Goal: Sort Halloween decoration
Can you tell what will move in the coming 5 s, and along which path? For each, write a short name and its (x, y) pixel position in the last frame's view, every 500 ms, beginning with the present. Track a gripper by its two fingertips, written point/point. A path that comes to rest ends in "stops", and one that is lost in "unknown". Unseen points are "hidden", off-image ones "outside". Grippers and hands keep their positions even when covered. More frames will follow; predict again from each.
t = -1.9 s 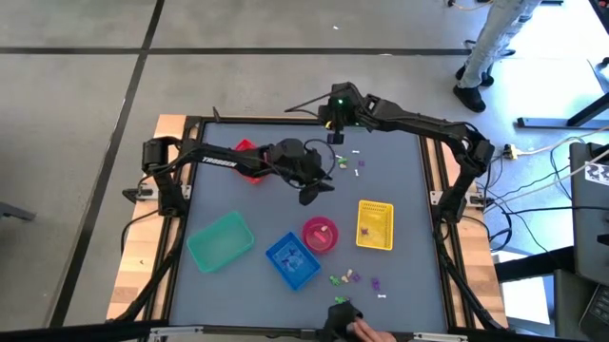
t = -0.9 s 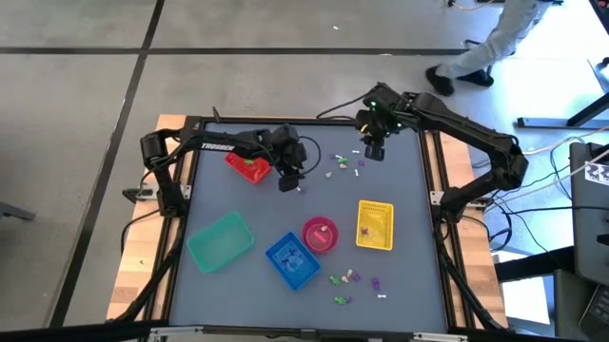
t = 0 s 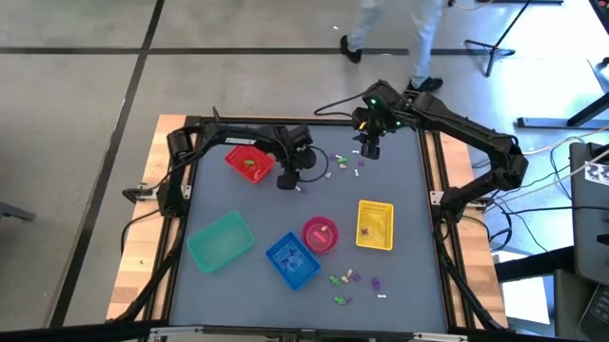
small green toy figure: (300, 177) (300, 177) hidden hidden hidden hidden hidden hidden hidden (245, 166) hidden
robot's left gripper: (302, 171)/(300, 179) (300, 172)/(298, 180) (298, 176)/(296, 181) (300, 176)/(299, 179) (309, 175)/(308, 177) (287, 174)/(287, 175) (259, 156)/(260, 157) (239, 161)/(240, 163) (239, 158)/(241, 165) (252, 155)/(255, 163) (268, 154)/(271, 163)

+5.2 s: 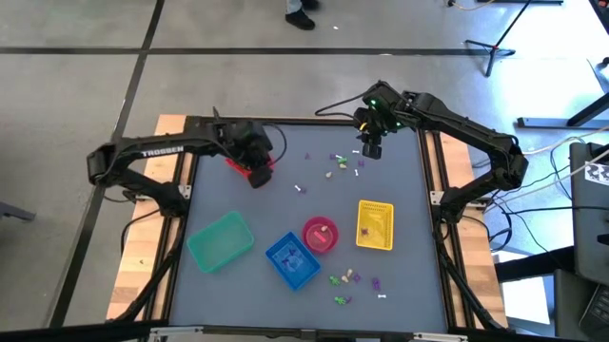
robot's left gripper: (269, 163)/(272, 171) (274, 173)/(278, 182) stops
robot's right gripper: (357, 137)/(358, 128) (361, 147)/(362, 139) (355, 149)/(360, 143) (362, 153)/(369, 151) (359, 158)/(366, 156) (358, 159)/(365, 157) (355, 162)/(362, 160) (356, 164)/(363, 162) (358, 165)/(363, 163) (358, 164)/(362, 163) (356, 160)/(359, 158)

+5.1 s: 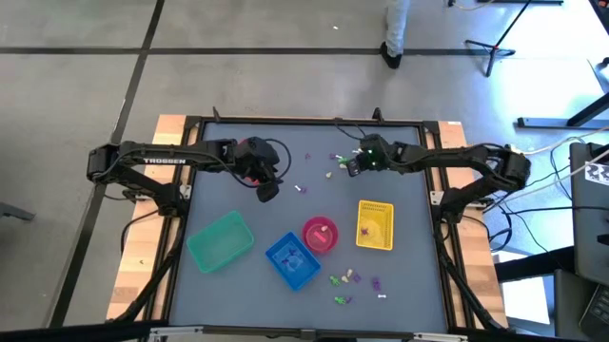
robot's left gripper: (279, 172)/(282, 182) (279, 172)/(282, 182) (280, 179)/(283, 188) (287, 193)/(288, 204) (295, 208)/(295, 220) (293, 213)/(293, 225) stops
robot's right gripper: (353, 159)/(356, 158) (343, 178)/(345, 176) (362, 232)/(363, 229) (368, 238)/(368, 234) (369, 241)/(369, 234) (371, 254)/(370, 242) (383, 276)/(378, 264) (396, 302)/(390, 287) (391, 304)/(387, 289) (388, 304)/(385, 289) (385, 305)/(383, 290)

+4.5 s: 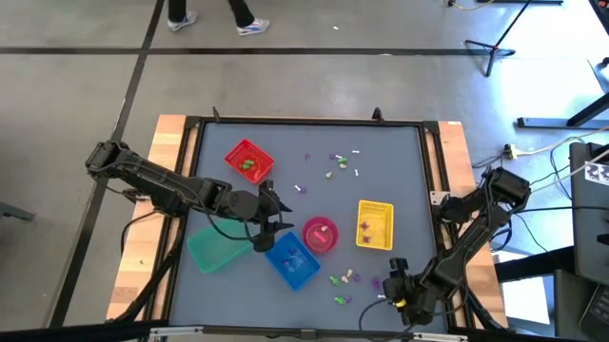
small white toy bone: (382, 296) (382, 296) (382, 296) (382, 296) (382, 296) (382, 296) (381, 296) (380, 297) (380, 297) hidden (359, 282)
robot's right gripper: (388, 304)/(385, 289) (385, 305)/(383, 290) (384, 302)/(382, 290) (383, 300)/(382, 293) (383, 301)/(382, 294) (383, 301)/(382, 294) (382, 300)/(382, 295) (382, 299)/(382, 298) (382, 302)/(382, 302) (379, 296)/(379, 296) (358, 283)/(358, 282)

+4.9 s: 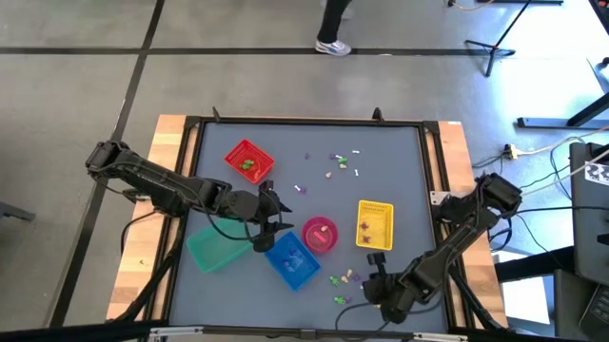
small white toy bone: (363, 287) (345, 263) (328, 239) (311, 217) (293, 212) (274, 227) (248, 234) (234, 237) hidden (241, 246) (241, 246)
robot's left gripper: (293, 213)/(293, 226) (294, 215)/(294, 228) (293, 222)/(292, 235) (293, 210)/(295, 222) (292, 203)/(297, 212) (268, 191)/(271, 199) (259, 178)/(262, 185) (259, 176)/(262, 184) (259, 177)/(262, 184) (278, 174)/(281, 182) (296, 172)/(300, 181)
robot's right gripper: (362, 286)/(362, 285) (337, 266)/(337, 266) (325, 248)/(325, 248) (310, 212)/(310, 211) (298, 208)/(298, 207) (274, 226)/(274, 225) (244, 234)/(244, 233) (236, 237)/(236, 235) (242, 240)/(240, 229) (303, 218)/(298, 207) (344, 195)/(341, 183)

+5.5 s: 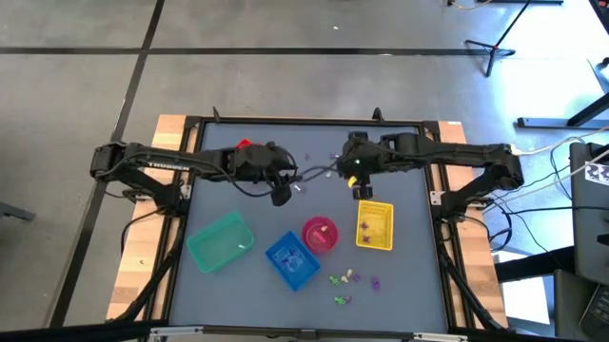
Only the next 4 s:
robot's left gripper: (299, 169)/(302, 177) (301, 175)/(303, 183) (298, 177)/(298, 185) (299, 182)/(298, 190) (299, 185)/(297, 193) (295, 188)/(295, 193) stops
robot's right gripper: (342, 172)/(341, 160) (319, 159)/(320, 148) (312, 162)/(312, 151) stops

